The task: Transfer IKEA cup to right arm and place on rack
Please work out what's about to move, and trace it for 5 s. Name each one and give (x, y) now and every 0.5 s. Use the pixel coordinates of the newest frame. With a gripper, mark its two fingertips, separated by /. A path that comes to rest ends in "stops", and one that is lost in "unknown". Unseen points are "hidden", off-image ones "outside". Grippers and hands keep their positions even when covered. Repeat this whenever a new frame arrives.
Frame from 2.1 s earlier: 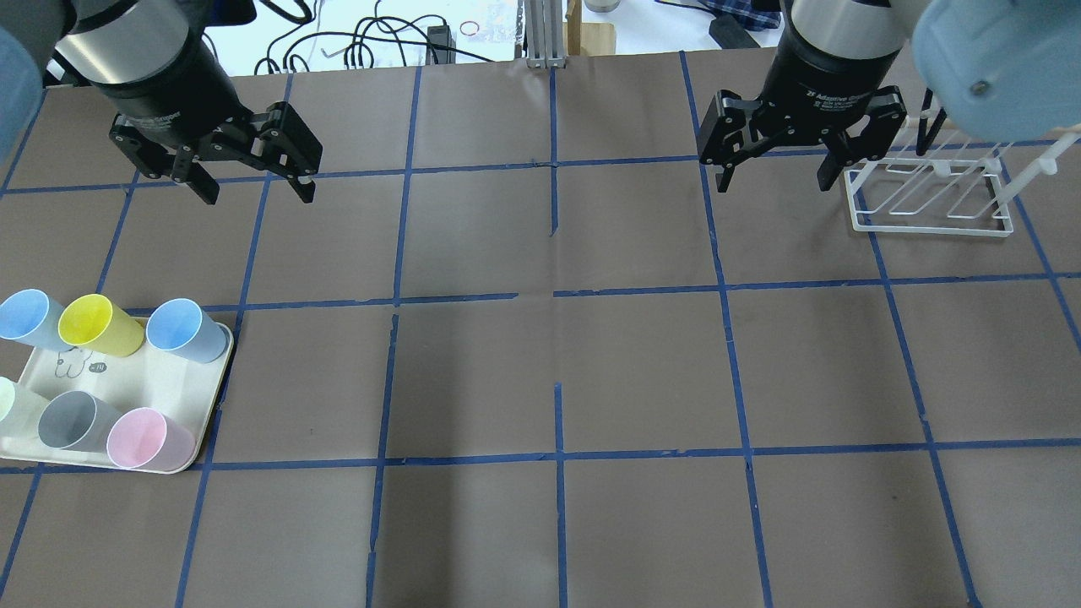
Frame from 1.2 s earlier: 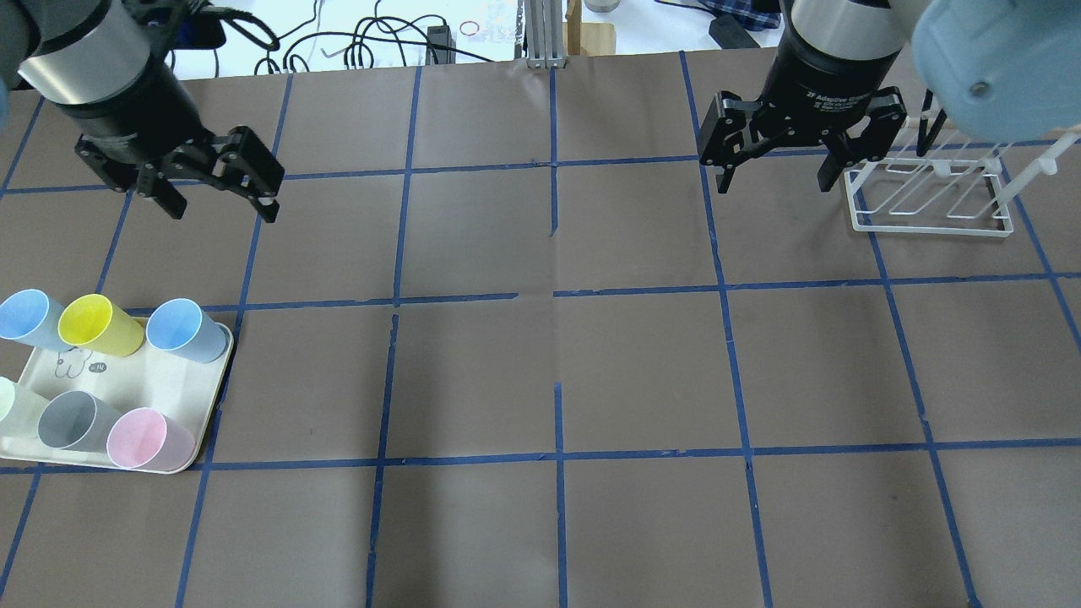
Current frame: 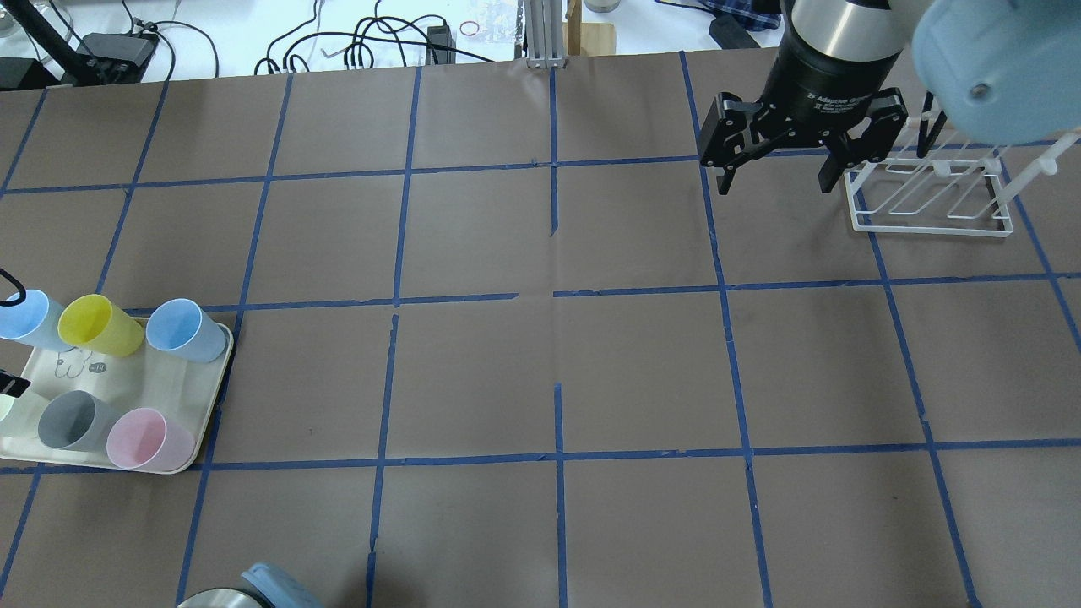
grey plastic cup: (79, 422) (79, 422) (79, 422) (79, 422) (72, 416) (62, 408) (21, 392) (32, 333) (210, 235) (383, 214) (543, 188)
robot's left gripper: outside/(17, 385) outside/(39, 392) (15, 378)/(59, 404) (36, 389)/(70, 409) (52, 399)/(74, 411) (47, 400)/(48, 400) outside outside (177, 236)/(178, 235) (375, 229)/(376, 228) (514, 218)/(514, 216)
robot's right gripper: (723, 188)/(818, 187) (723, 188)/(818, 187) (723, 188)/(818, 187) (724, 189)/(818, 188) (723, 189)/(818, 188) (722, 188)/(817, 188) (727, 183)/(821, 181) (780, 164)/(874, 159) (841, 162)/(929, 161) (879, 157)/(940, 180) (871, 131)/(895, 195)

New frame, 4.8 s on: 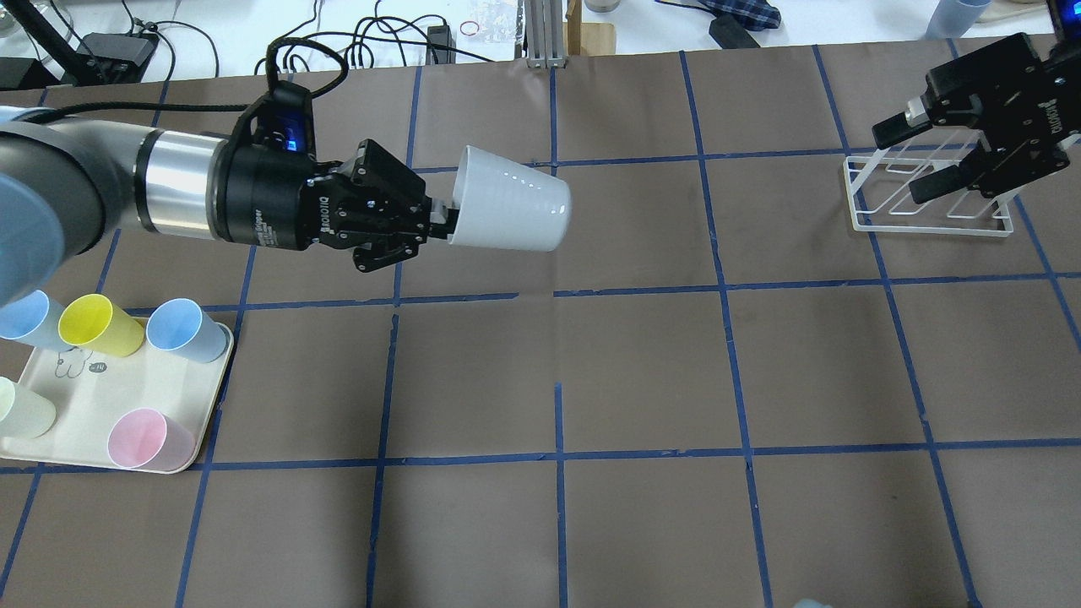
grey plastic cup: (508, 201) (611, 170) (680, 177) (696, 177) (712, 177) (724, 183) (735, 189) (745, 194) (747, 194) (741, 194) (735, 199)
robot's left gripper: (476, 228)/(477, 227) (582, 207)/(582, 205) (648, 212)/(648, 210) (677, 208)/(677, 206) (682, 209)/(682, 207) (697, 221)/(697, 219) (707, 224)/(707, 222) (710, 224)/(711, 223) (712, 220)/(712, 218) (712, 221)/(712, 218) (709, 232)/(714, 207)
robot's right gripper: (877, 141)/(912, 192) (862, 102)/(868, 193) (850, 80)/(843, 189) (833, 106)/(830, 211) (793, 123)/(797, 228) (775, 130)/(781, 233) (768, 136)/(774, 236) (763, 144)/(769, 234) (762, 146)/(768, 225) stops

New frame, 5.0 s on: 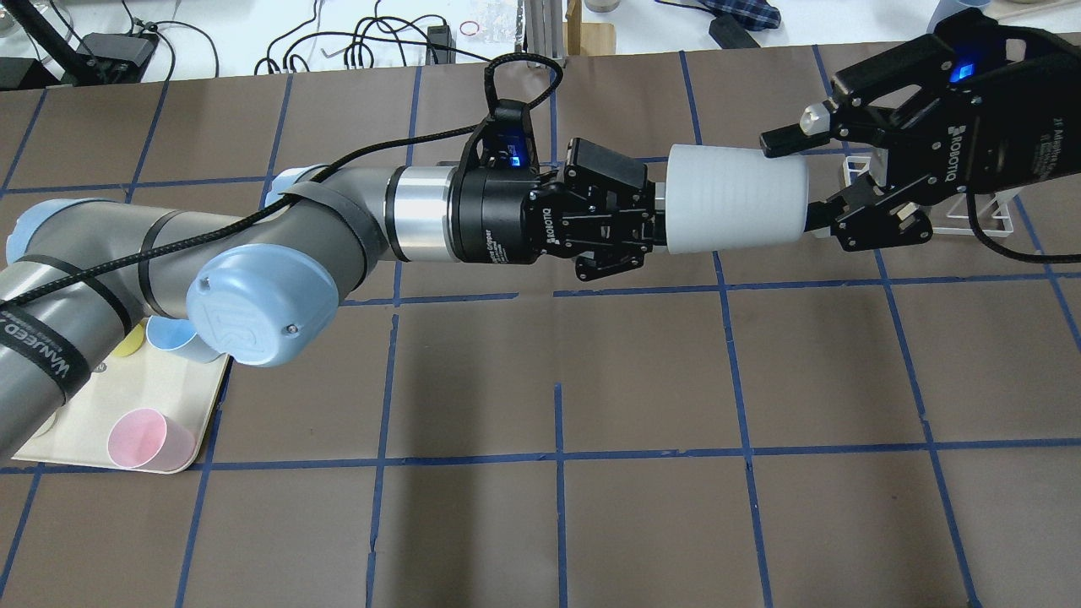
grey plastic cup: (735, 199) (738, 193) (750, 171) (832, 186) (923, 201) (945, 189) (957, 174) (943, 177) (926, 187) stops
robot's left gripper: (709, 232)/(714, 207) (709, 231)/(714, 206) (699, 226)/(705, 194) (625, 177)/(624, 127) (485, 179)/(484, 114) (349, 247)/(381, 201) (225, 225)/(290, 206) (200, 187)/(289, 179) (261, 190)/(352, 186) (241, 176)/(333, 176) (184, 174)/(276, 171)
robot's right gripper: (765, 148)/(771, 223) (768, 143)/(773, 218) (789, 110)/(794, 188) (859, 130)/(872, 197) (926, 171)/(964, 202) (970, 161)/(1018, 171) (945, 157)/(994, 155) (928, 160)/(976, 157) (904, 151)/(974, 144) (859, 137)/(940, 123) (760, 167)/(852, 152)

